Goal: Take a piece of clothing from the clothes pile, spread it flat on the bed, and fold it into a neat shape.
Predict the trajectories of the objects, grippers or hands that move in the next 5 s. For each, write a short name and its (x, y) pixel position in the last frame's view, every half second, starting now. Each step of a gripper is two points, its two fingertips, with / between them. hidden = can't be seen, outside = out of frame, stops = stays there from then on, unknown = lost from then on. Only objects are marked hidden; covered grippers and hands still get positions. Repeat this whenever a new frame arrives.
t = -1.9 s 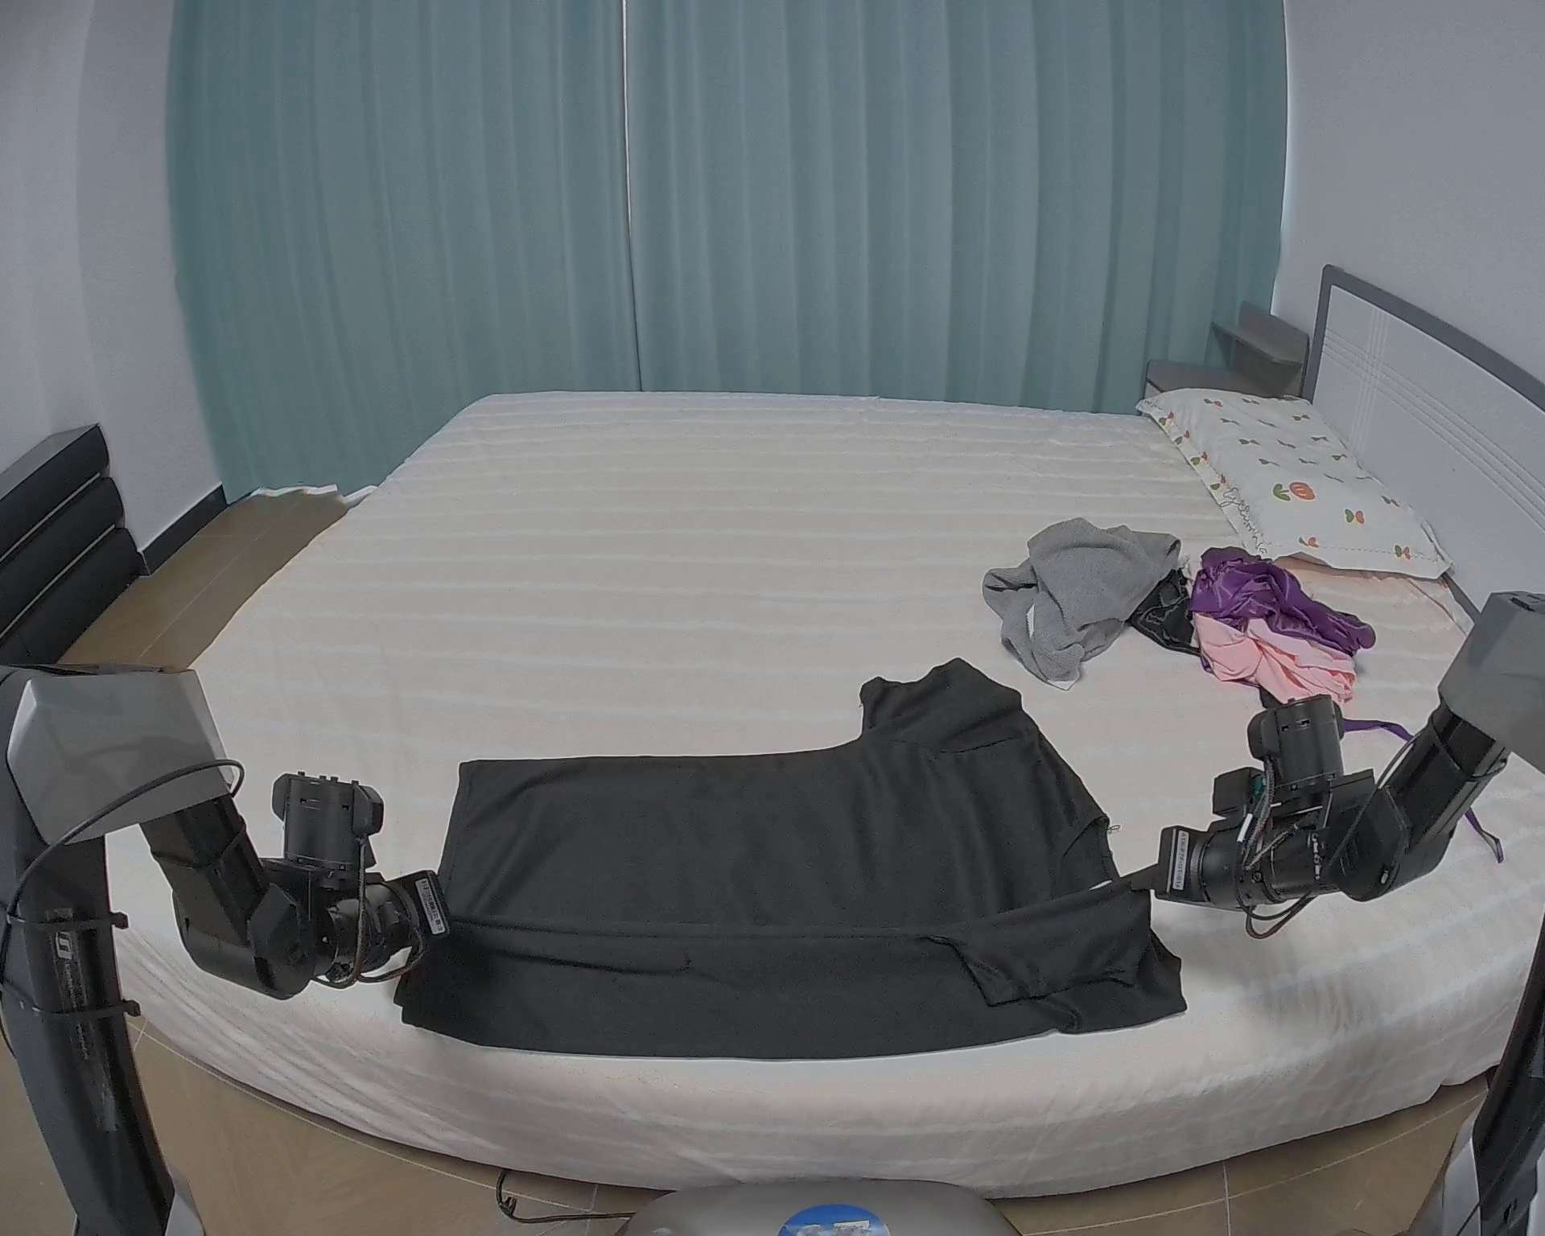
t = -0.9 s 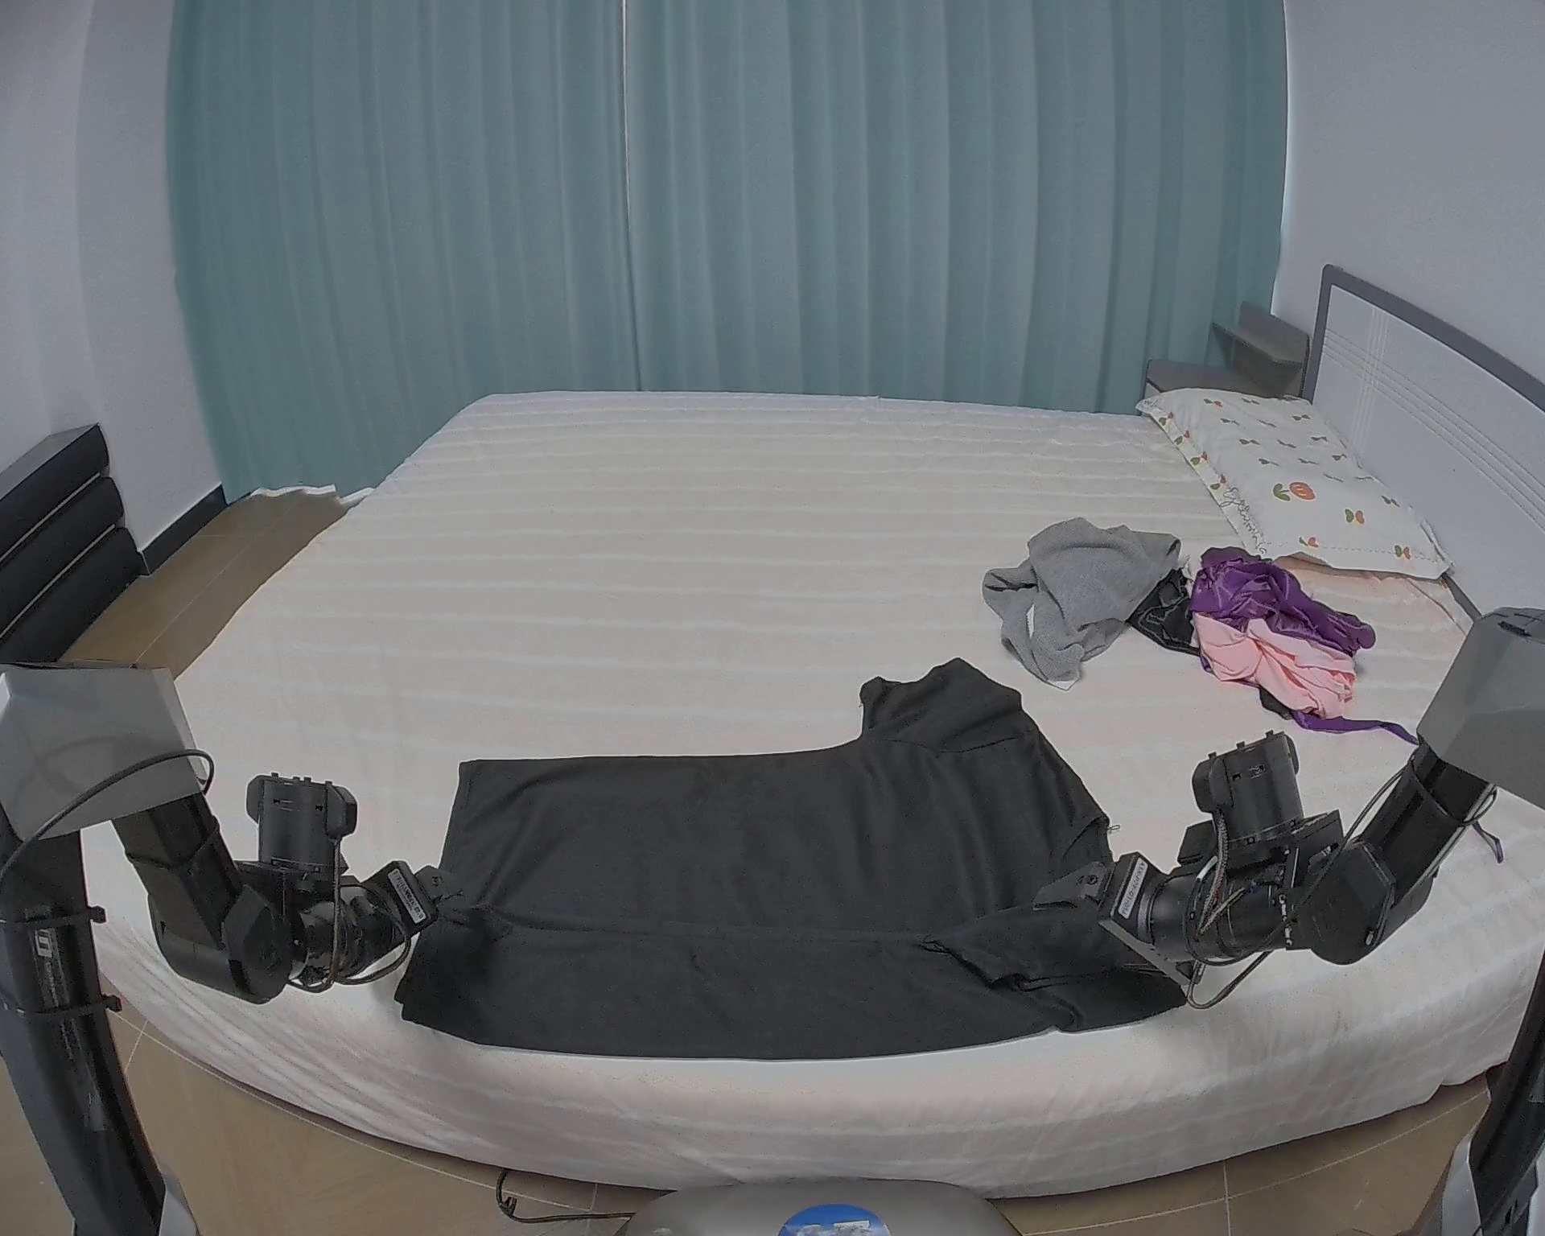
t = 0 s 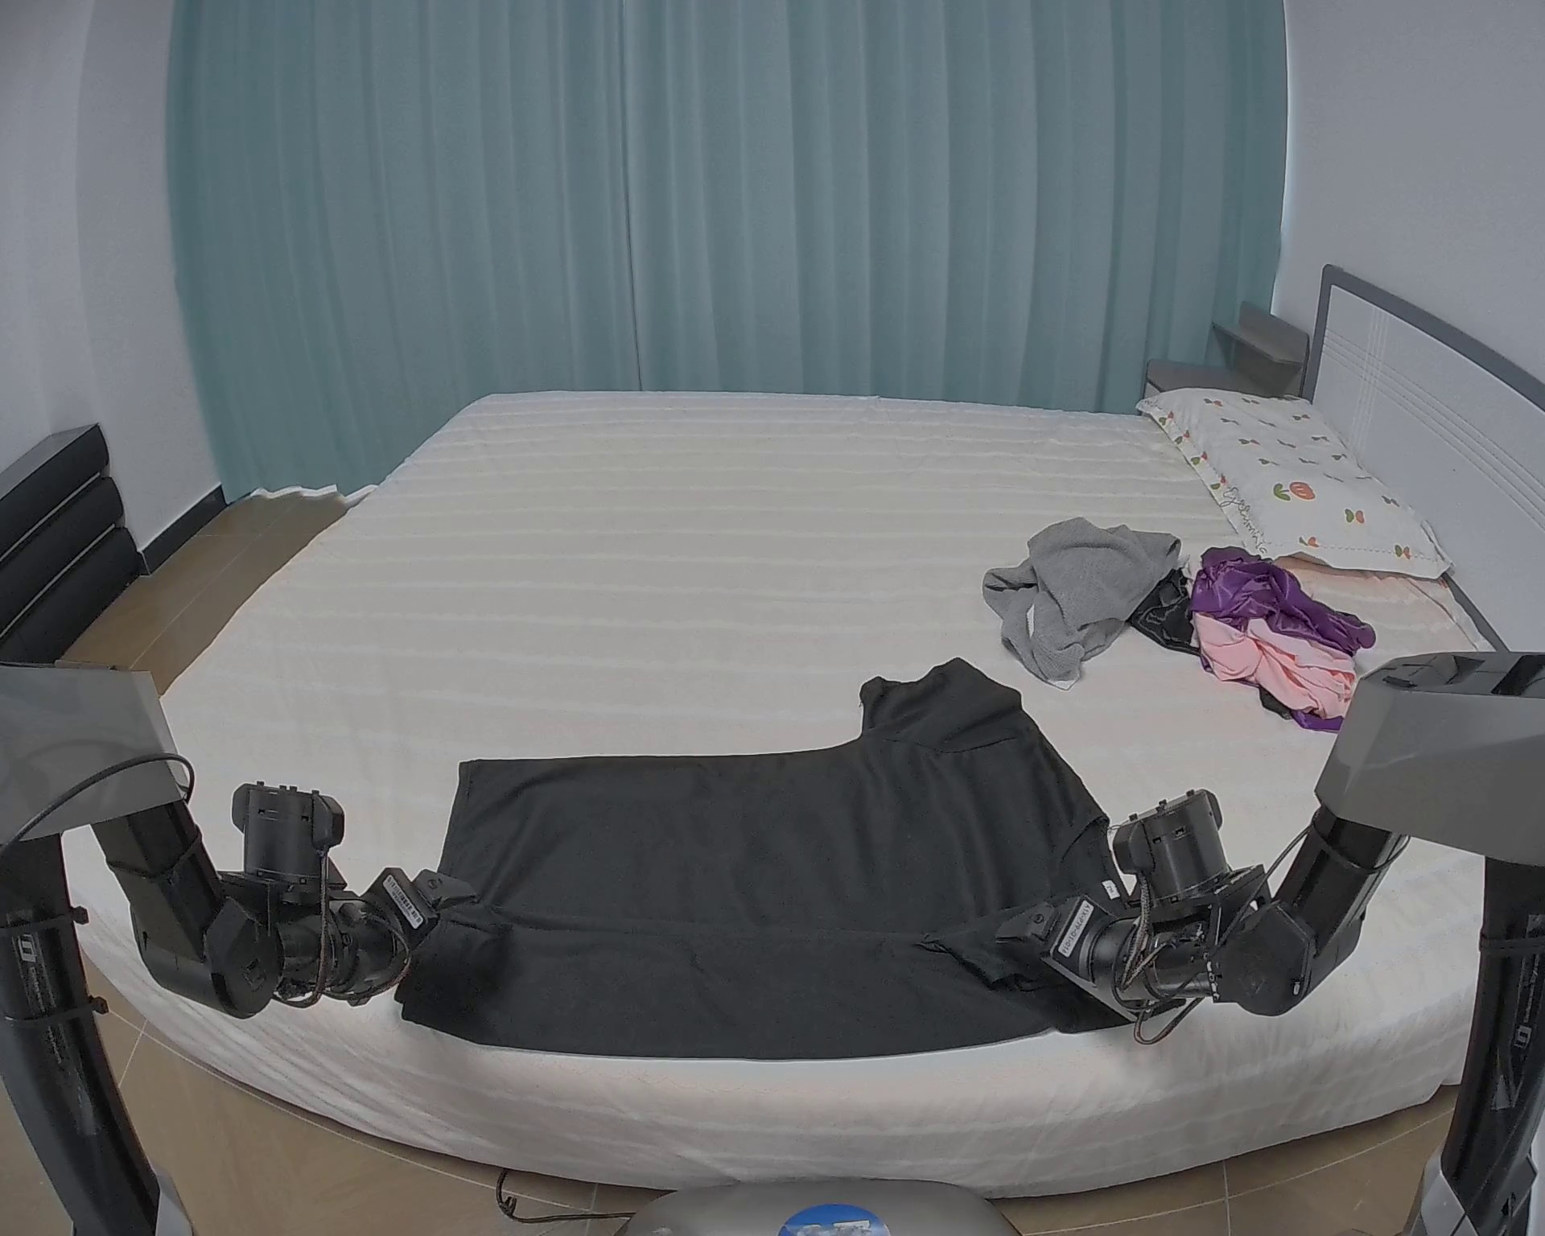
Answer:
black T-shirt: (804, 886) (804, 886) (804, 886) (804, 886) (804, 890) (804, 908) stops
robot's left gripper: (405, 966)/(469, 897) (404, 964)/(468, 896) (403, 966)/(468, 898) (403, 967)/(467, 898) (401, 951)/(464, 882) (400, 951)/(463, 881) (416, 944)/(488, 885) (437, 934)/(474, 907) (428, 932)/(432, 928) stops
robot's right gripper: (1006, 935)/(1086, 990) (1038, 953)/(1061, 970) (1063, 957)/(1067, 960) (1062, 988)/(1091, 1003) (1075, 923)/(1157, 971) (1089, 891)/(1162, 940) (1085, 901)/(1157, 949) (1082, 901)/(1155, 949) (1074, 892)/(1151, 927) (1073, 905)/(1141, 927) (1069, 933)/(1138, 944)

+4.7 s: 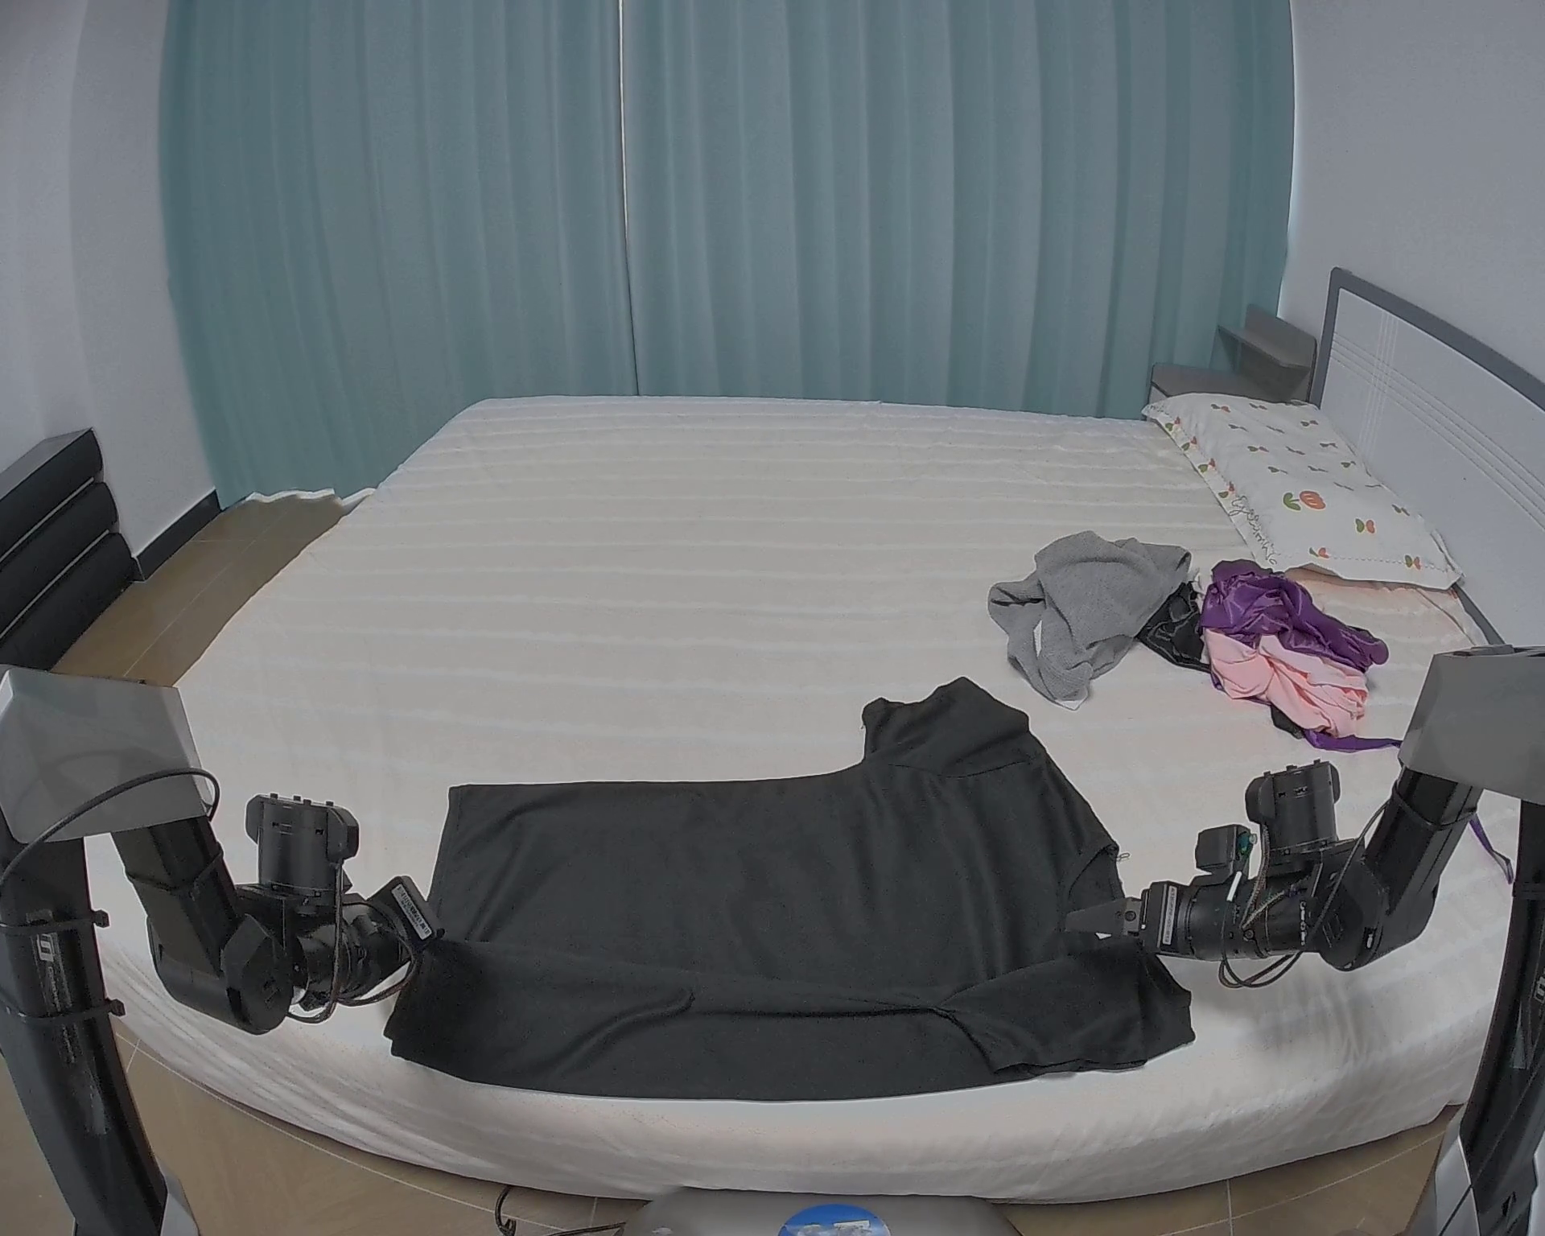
robot's left gripper: (423, 931)/(428, 928) (424, 933)/(428, 930) (424, 933)/(429, 930) (423, 937)/(428, 934) (410, 942)/(414, 939) (382, 940)/(387, 936) (365, 970)/(370, 966) (343, 962)/(347, 959) (340, 982)/(345, 979) (370, 959)/(375, 956) (404, 950)/(409, 947)
robot's right gripper: (1070, 922)/(1138, 935) (1071, 940)/(1140, 949) (1077, 935)/(1144, 945) (1116, 948)/(1120, 949) (1145, 922)/(1149, 922) (1188, 924)/(1192, 925) (1204, 934)/(1207, 935) (1210, 946)/(1213, 946) (1215, 964)/(1218, 964) (1175, 924)/(1179, 925) (1134, 913)/(1138, 913)

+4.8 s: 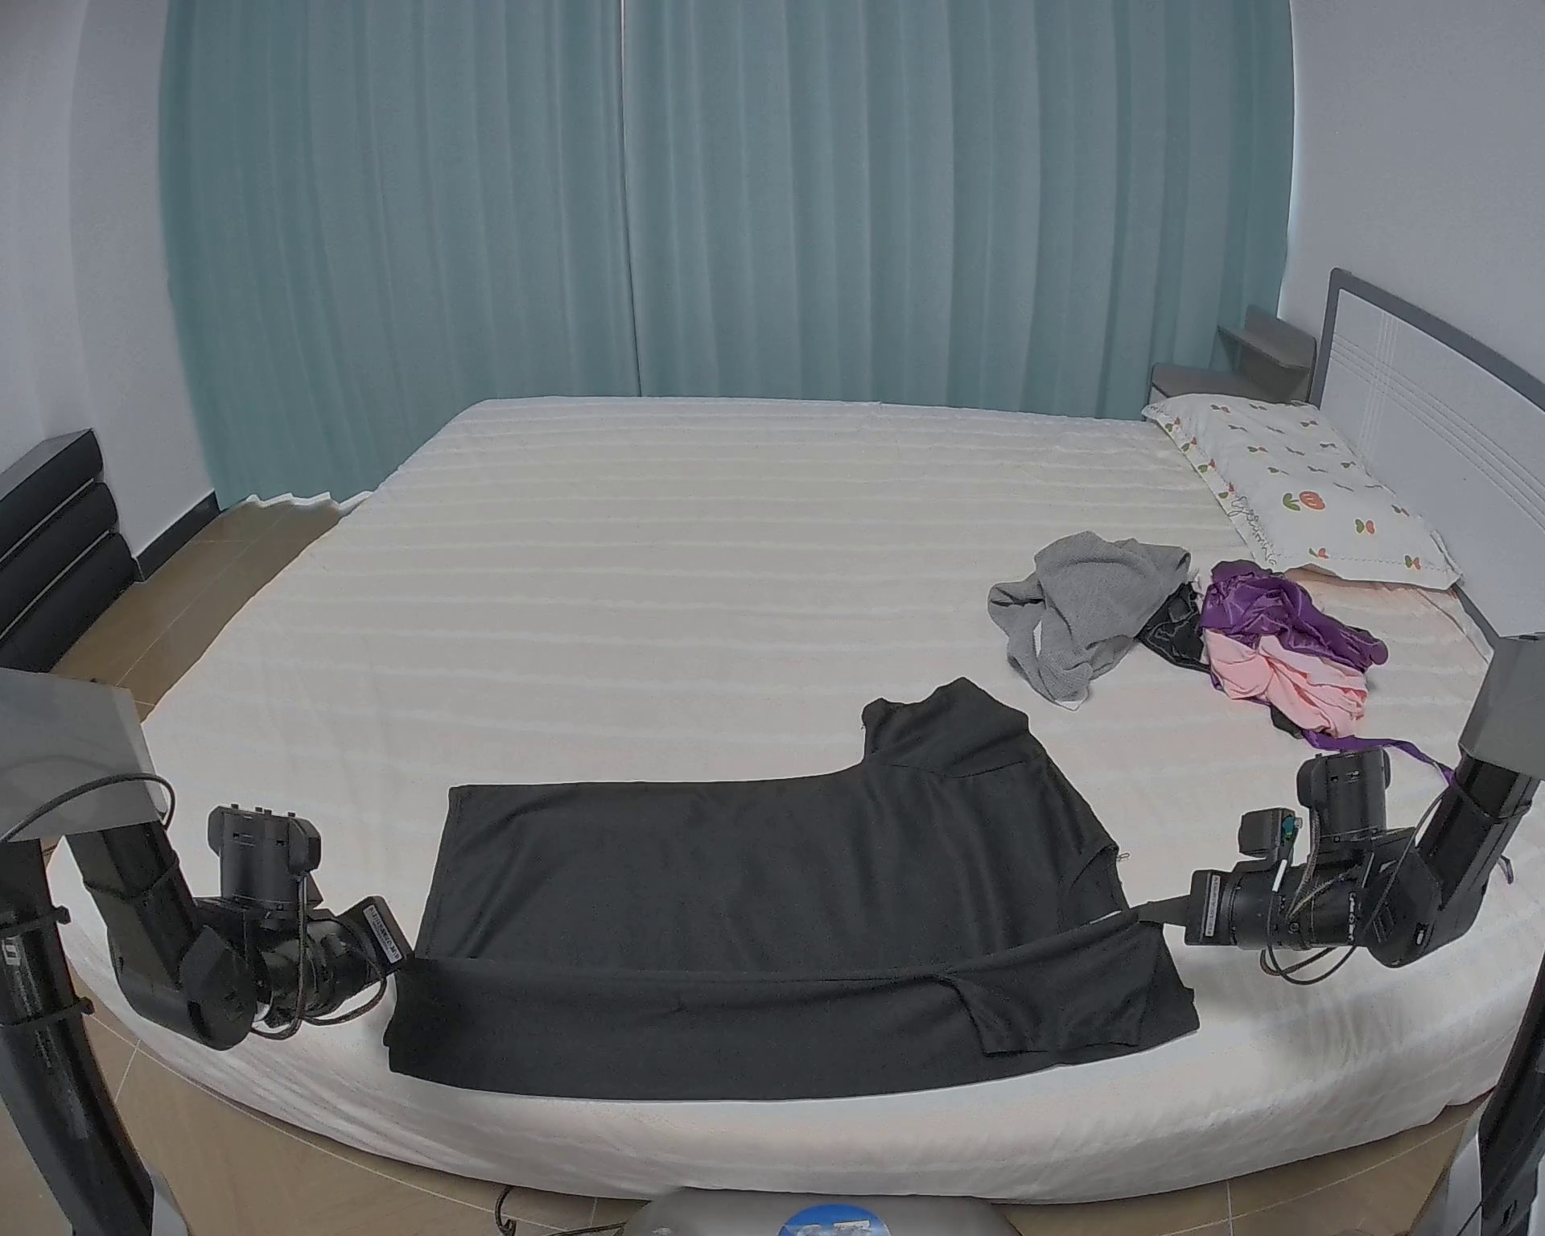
black T-shirt: (804, 920) (804, 925) (804, 931) (804, 937) (804, 958) stops
robot's left gripper: (393, 949)/(398, 946) (414, 956)/(419, 953) (379, 979)/(455, 929) (362, 954)/(431, 894) (362, 947)/(428, 884) (378, 844)/(439, 777) (425, 813)/(486, 754) (434, 840)/(500, 792) (445, 810)/(449, 807) (432, 797)/(435, 793) (432, 796)/(435, 792)
robot's right gripper: (1145, 913)/(1149, 913) (1122, 922)/(1126, 922) (1087, 885)/(1151, 909) (1091, 866)/(1153, 897) (1091, 869)/(1153, 899) (1088, 875)/(1151, 905) (1079, 882)/(1142, 911) (1071, 881)/(1135, 909) (1070, 880)/(1134, 907) (1051, 849)/(1125, 876) (994, 764)/(1072, 790)

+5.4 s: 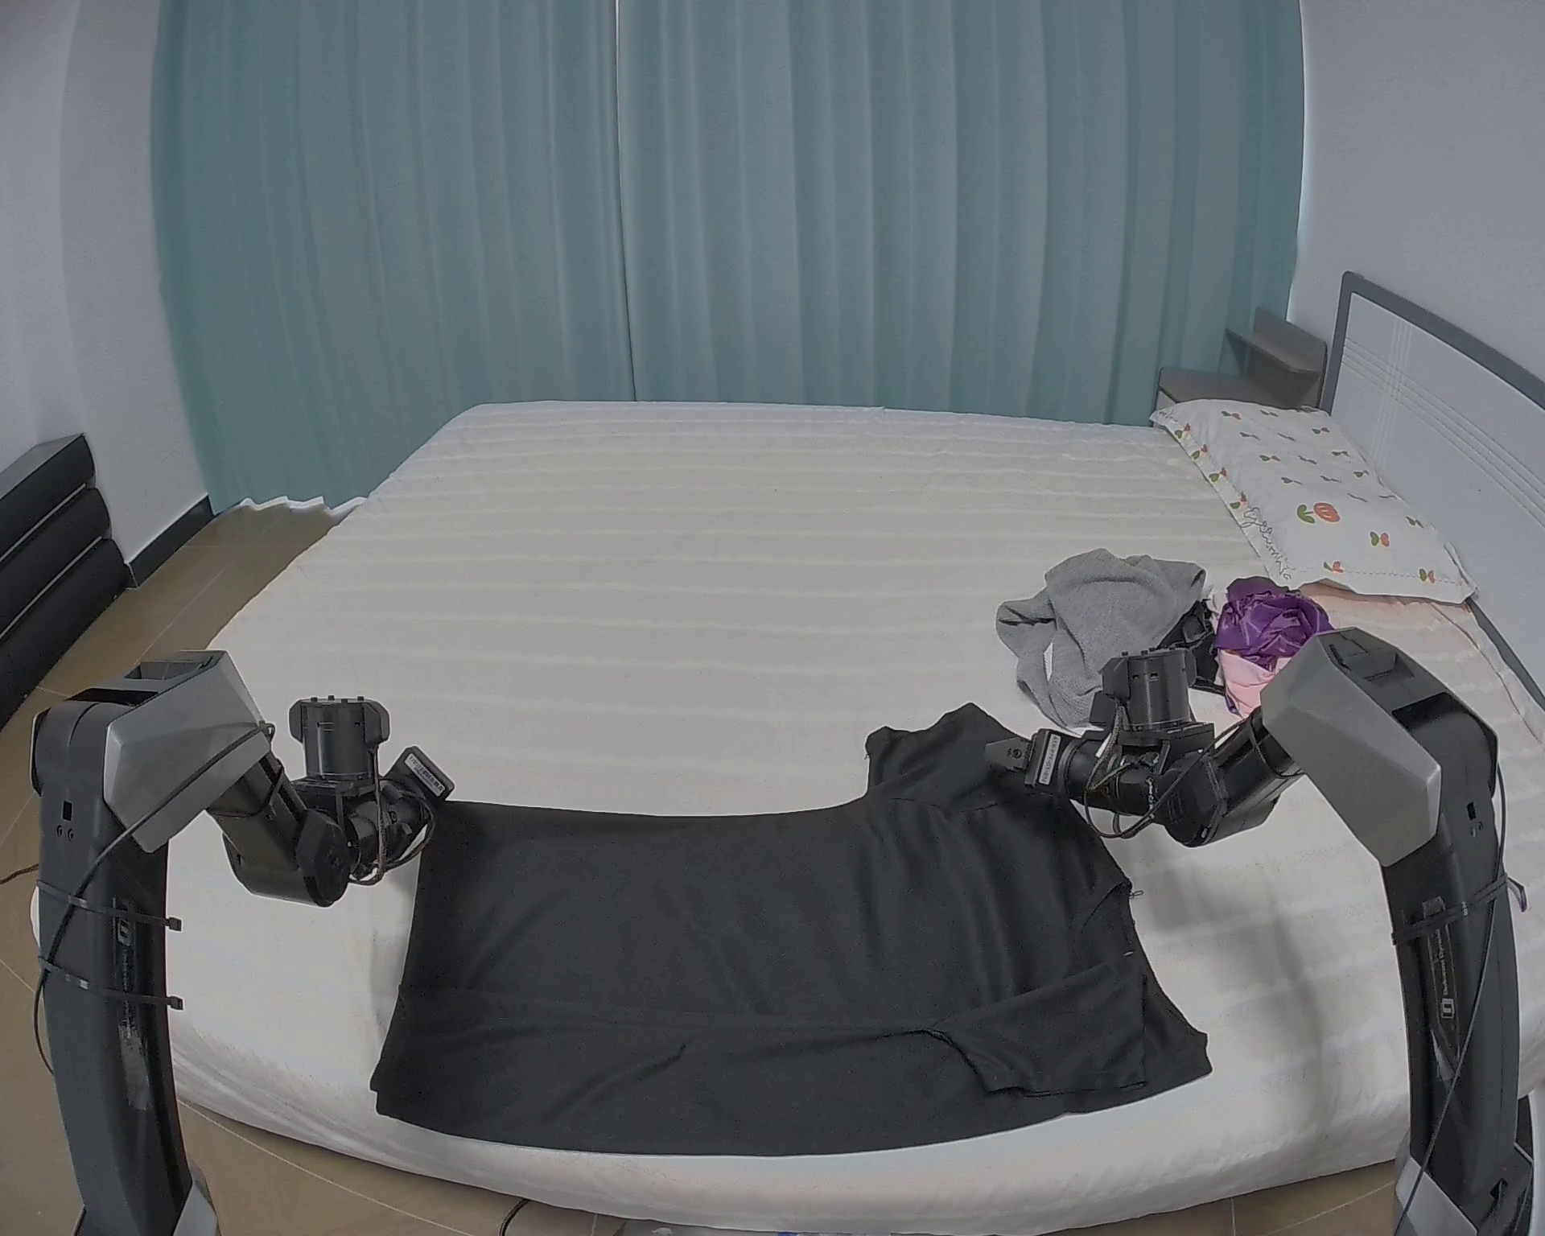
robot's left gripper: (432, 798)/(435, 794) (433, 799)/(436, 795) (433, 799)/(436, 795) (433, 800)/(436, 796) (433, 800)/(436, 796) (433, 801)/(436, 797) (433, 801)/(436, 797) (432, 796)/(435, 792) (402, 771)/(405, 767) (394, 760)/(397, 755) (397, 774)/(400, 770)
robot's right gripper: (993, 754)/(1070, 776) (1046, 801)/(1050, 802) (1074, 819)/(1079, 821) (1030, 794)/(1100, 814) (987, 749)/(1058, 781) (985, 760)/(1056, 790) (1009, 781)/(1064, 807) (1046, 779)/(1050, 781) (1080, 728)/(1083, 731) (1081, 726)/(1085, 728) (1086, 740)/(1089, 743)

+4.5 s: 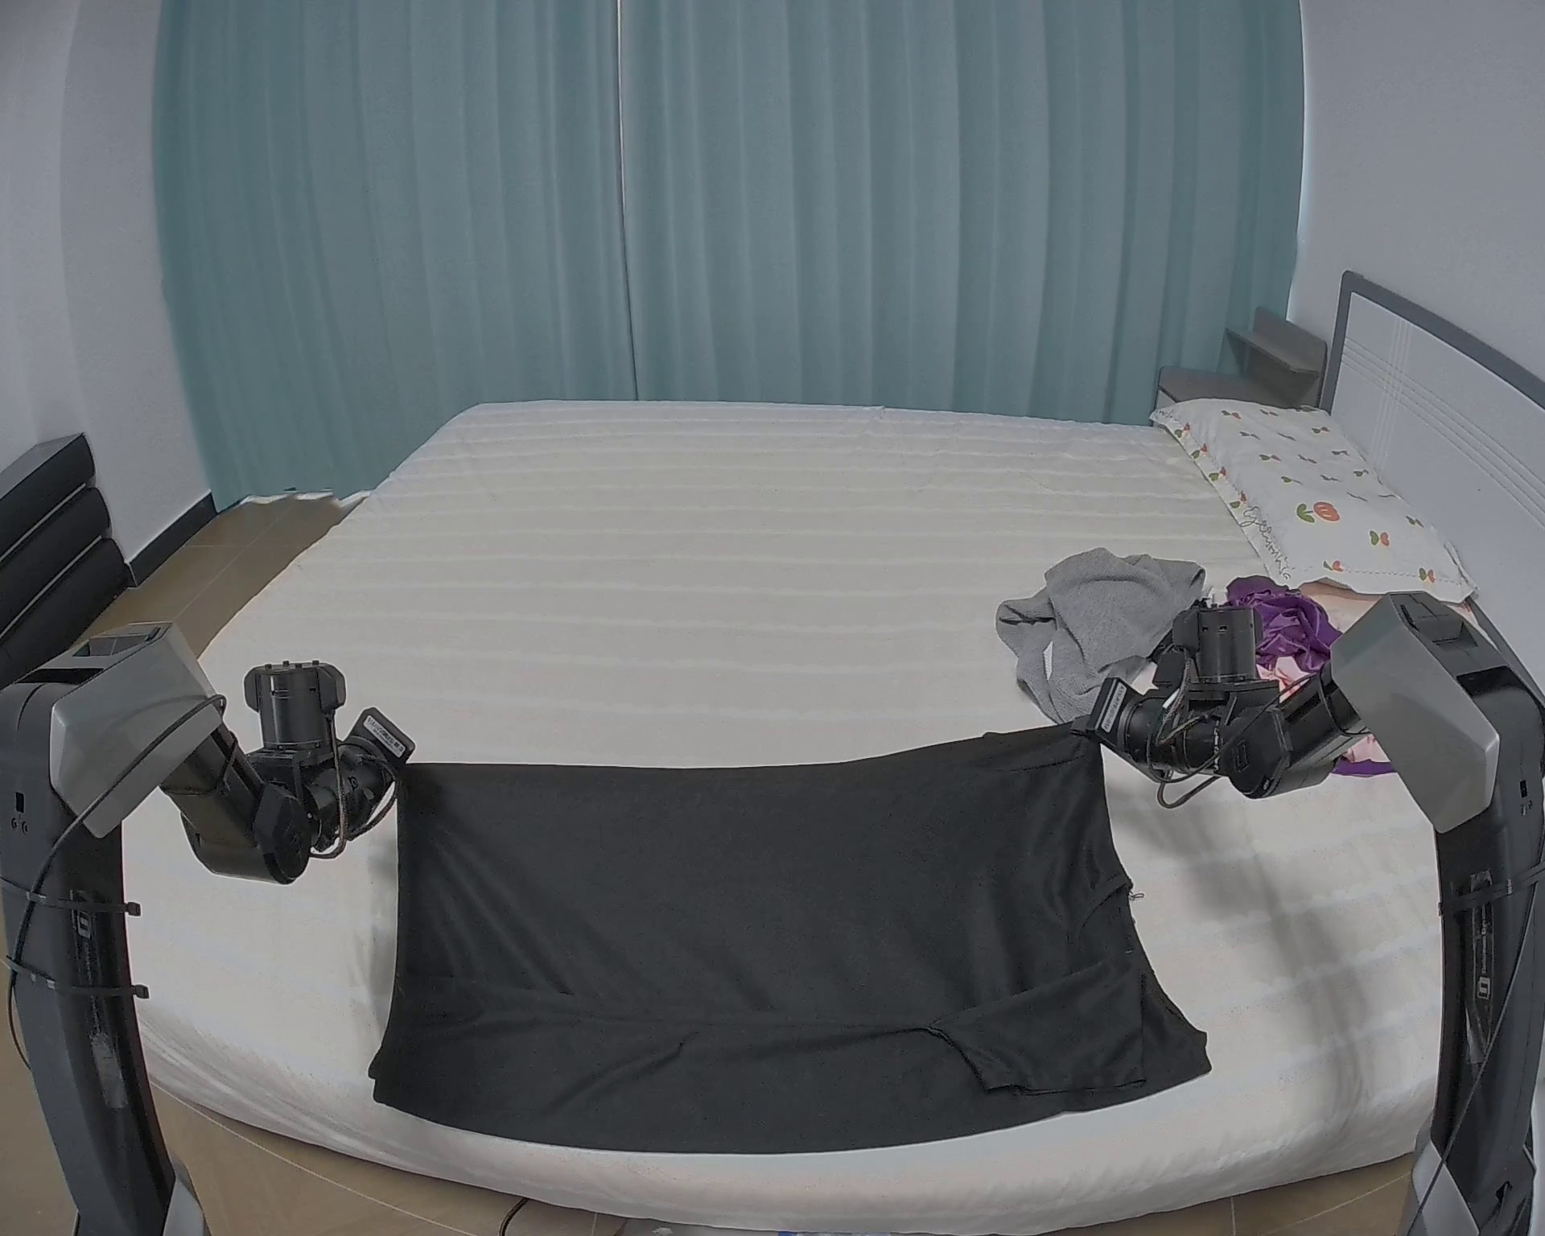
black T-shirt: (780, 939) (781, 938) (782, 937) (786, 955) (790, 979) (794, 1002) stops
robot's left gripper: (394, 760)/(397, 755) (397, 775)/(400, 770) (394, 756)/(396, 752) (397, 786)/(400, 782) (387, 815)/(390, 811) (391, 896)/(395, 893) (393, 929)/(397, 926) (393, 960)/(397, 957) (391, 977)/(403, 969) (364, 969)/(434, 914) (380, 900)/(444, 840)
robot's right gripper: (1082, 728)/(1085, 730) (1087, 743)/(1090, 745) (1092, 715)/(1095, 718) (1093, 737)/(1096, 739) (1112, 791)/(1116, 794) (1127, 871)/(1131, 873) (1134, 902)/(1138, 903) (1138, 926)/(1142, 927) (1126, 944)/(1147, 948) (1100, 874)/(1168, 906) (1096, 859)/(1161, 895)

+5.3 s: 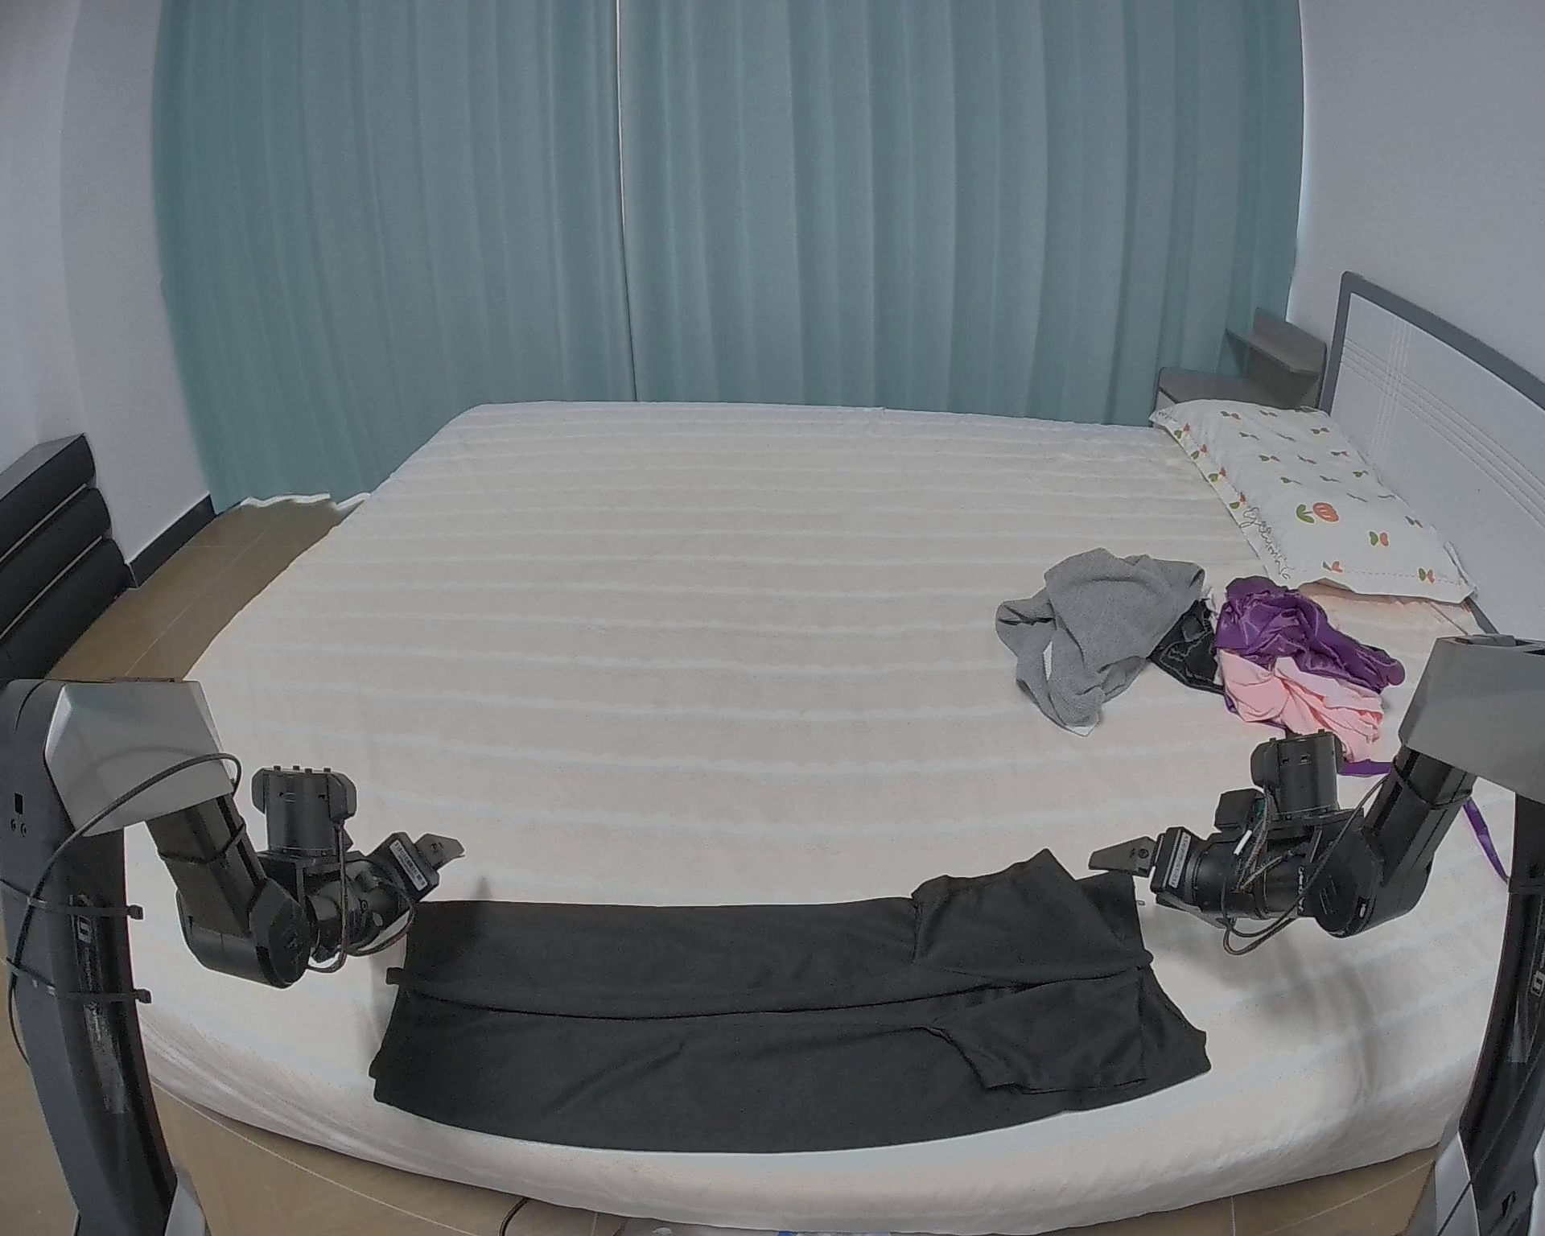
robot's left gripper: (389, 906)/(456, 849) (410, 902)/(414, 899) (403, 895)/(406, 892) (404, 897)/(407, 894) (403, 895)/(407, 891) (375, 923)/(436, 860) (373, 917)/(428, 848) stops
robot's right gripper: (1095, 862)/(1160, 898) (1092, 860)/(1157, 896) (1084, 849)/(1148, 889) (1109, 874)/(1116, 878) (1120, 850)/(1124, 854) (1093, 818)/(1155, 861) (1049, 855)/(1115, 877) (1037, 888)/(1105, 905) (1077, 918)/(1082, 919) (1108, 904)/(1111, 904) (1118, 943)/(1122, 943)

